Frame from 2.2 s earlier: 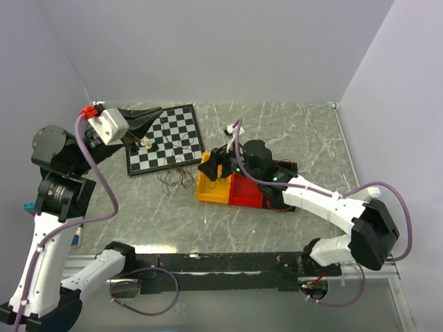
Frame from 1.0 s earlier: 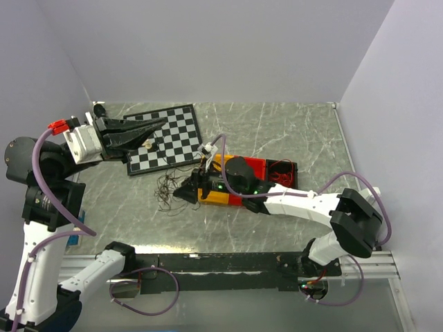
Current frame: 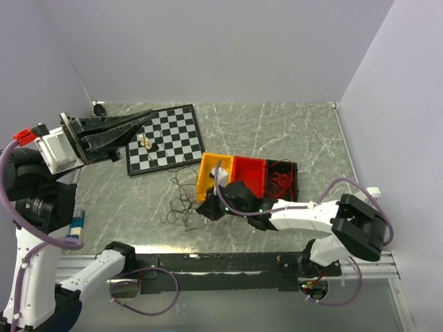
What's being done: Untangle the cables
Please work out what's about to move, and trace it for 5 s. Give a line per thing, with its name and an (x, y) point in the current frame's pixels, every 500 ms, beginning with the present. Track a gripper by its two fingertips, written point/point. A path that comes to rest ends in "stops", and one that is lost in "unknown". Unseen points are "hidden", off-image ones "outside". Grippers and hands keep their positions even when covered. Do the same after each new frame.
thin black cable: (174, 174) (170, 150) (158, 150) (142, 162) (189, 145) (219, 132) (227, 127) (227, 128) (232, 128) (234, 122) (243, 128)
thin brown cable: (183, 209) (208, 221) (219, 227) (224, 230) (225, 230) stops
thin black cable: (182, 211) (207, 224) (219, 230) (224, 233) (225, 233) stops
thin brown cable: (186, 212) (210, 224) (222, 231) (228, 234) (230, 234) stops
robot's left gripper: (153, 111)/(153, 111) (126, 68)/(126, 68) (70, 7)/(70, 7) (125, 40)/(125, 40) (177, 74)/(177, 74) (215, 94)/(215, 94) (223, 86)/(223, 86) (227, 84)/(227, 84) (228, 87)/(228, 87) (230, 91)/(230, 91) (242, 96)/(242, 96)
robot's right gripper: (197, 210)/(197, 210) (221, 228)/(221, 228) (242, 240)/(242, 240) (243, 238)/(243, 238) (245, 239)/(245, 239) (248, 238)/(248, 238) stops

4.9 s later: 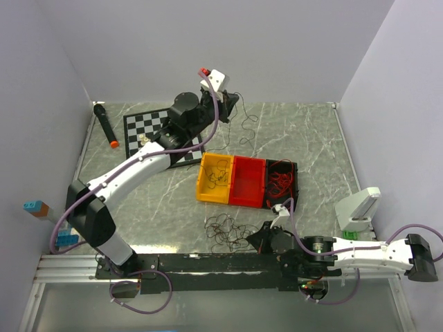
thin black cable: (237, 127) (259, 131) (239, 140) (224, 147) (216, 155) (215, 163) (218, 172) (217, 180) (217, 181) (216, 181) (218, 178)
robot's left gripper: (239, 97)/(239, 97) (263, 98)/(263, 98) (242, 119)/(242, 119) (220, 129)/(220, 129) (205, 134)/(205, 134) (201, 144)/(201, 144) (215, 152)/(215, 152) (217, 170)/(217, 170) (216, 170)/(220, 174) (211, 150)/(226, 167) (208, 152)/(219, 175)
robot's right gripper: (248, 238)/(248, 238) (248, 238)/(248, 238) (244, 235)/(253, 233) (245, 233)/(256, 231) (244, 235)/(255, 233) (244, 235)/(255, 234) (244, 235)/(255, 233) (248, 233)/(259, 231) (249, 232)/(260, 230) (248, 230)/(260, 228) (237, 230)/(251, 227)

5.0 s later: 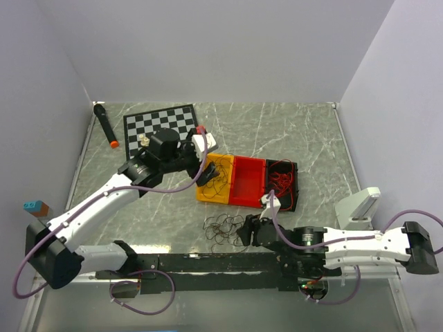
thin brown cable: (227, 230) (226, 229) (226, 229) (227, 230) (227, 230) (230, 226) (237, 214) (234, 212) (235, 189) (241, 139) (235, 108)
thin black cable: (226, 232) (225, 232) (226, 232) (227, 233) (227, 233) (230, 229) (236, 220) (231, 219) (227, 224) (227, 235) (229, 239)
thin brown cable: (231, 233) (231, 233) (231, 233) (232, 234) (232, 234) (234, 231) (239, 221) (234, 220) (232, 224) (234, 235) (236, 238)
robot's left gripper: (208, 151)/(219, 174) (207, 167)/(214, 192) (220, 189)/(222, 215) (239, 201)/(236, 223) (242, 218)/(239, 223) (241, 214)/(241, 214) (240, 204)/(240, 204) (240, 200)/(240, 200) (246, 177)/(246, 177) (235, 102)/(235, 102) (226, 59)/(226, 59)
robot's right gripper: (238, 230)/(251, 227) (240, 227)/(242, 227) (242, 224)/(242, 224) (257, 224)/(261, 223) (259, 222)/(263, 222) (253, 224)/(262, 221) (242, 217)/(254, 211) (234, 214)/(241, 210) (236, 217)/(236, 217) (243, 238)/(243, 238) (247, 243)/(247, 243)

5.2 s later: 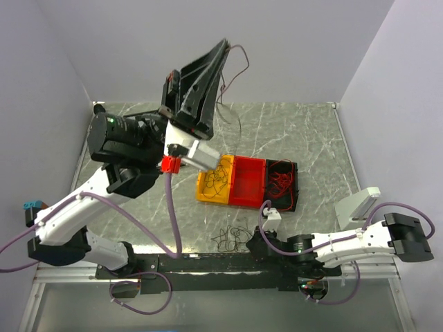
thin brown cable: (232, 100) (244, 117) (256, 133) (260, 139) (260, 129) (259, 137) (256, 156) (253, 170) (249, 183) stops
thin black cable: (230, 239) (231, 239) (232, 239) (239, 239) (242, 239) stops
thin brown cable: (237, 239) (239, 237) (242, 236) (251, 236) stops
robot's left gripper: (229, 44)/(229, 44) (225, 51)/(225, 51) (261, 100)/(261, 100) (265, 109)/(265, 109) (267, 81)/(267, 81) (266, 99)/(266, 99) (265, 122)/(265, 122) (270, 150)/(270, 150) (264, 166)/(264, 166) (254, 154)/(261, 177) (239, 166)/(241, 198)
robot's right gripper: (248, 244)/(248, 244) (248, 244)/(248, 244) (251, 243)/(251, 243) (260, 244)/(260, 244) (263, 243)/(263, 243) (264, 243)/(264, 243) (264, 242)/(264, 242) (264, 242)/(264, 242) (263, 242)/(263, 242) (264, 241)/(264, 241) (261, 236)/(261, 236)

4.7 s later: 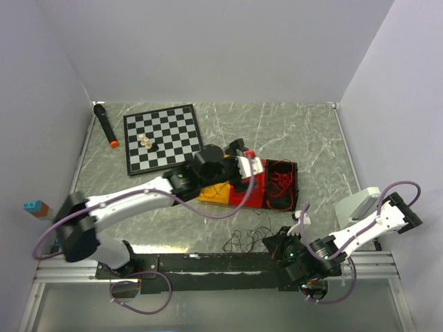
thin black cable: (244, 238) (245, 236) (241, 234) (237, 234) (235, 235) (238, 226) (241, 212) (240, 202) (249, 180) (249, 169) (249, 162)
thin brown cable: (255, 234) (250, 235) (245, 235) (240, 235) (238, 237) (241, 229) (243, 216) (241, 209) (246, 192) (246, 185) (245, 182)
robot's left gripper: (249, 151)/(257, 178) (241, 185)/(237, 214) (249, 199)/(237, 228) (251, 219)/(243, 234) (251, 220)/(251, 220) (257, 198)/(257, 198) (255, 176)/(255, 176) (258, 167)/(258, 167) (258, 146)/(258, 146) (251, 129)/(251, 129) (255, 130)/(255, 130)
robot's right gripper: (265, 239)/(265, 239) (257, 234)/(257, 234) (249, 232)/(249, 232) (245, 229)/(245, 229) (247, 228)/(247, 228) (246, 232)/(256, 227) (241, 231)/(255, 225) (226, 225)/(243, 217) (235, 216)/(252, 212) (246, 217)/(264, 215) (239, 210)/(257, 207)

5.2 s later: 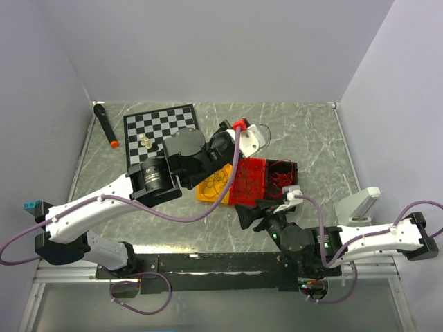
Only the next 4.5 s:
thin black cable: (249, 162) (249, 161) (246, 152) (234, 123) (222, 84) (223, 133) (219, 154) (218, 163) (219, 172) (217, 180)
thin brown cable: (245, 181) (245, 180) (244, 189) (240, 223) (241, 228) (248, 231) (254, 230) (258, 225) (272, 201) (263, 191)
robot's left gripper: (256, 128)/(256, 128) (256, 128)/(256, 128) (253, 118)/(253, 118) (227, 52)/(227, 52) (209, 14)/(209, 14) (226, 73)/(226, 73) (216, 103)/(216, 103) (221, 117)/(221, 117) (226, 141)/(226, 141) (218, 165)/(218, 166)
robot's right gripper: (234, 204)/(253, 200) (227, 187)/(245, 183) (231, 188)/(231, 188) (238, 235)/(238, 235) (251, 248)/(251, 248) (251, 238)/(251, 238) (250, 230)/(250, 230) (254, 222)/(254, 222) (273, 199)/(273, 199) (263, 180)/(263, 180)

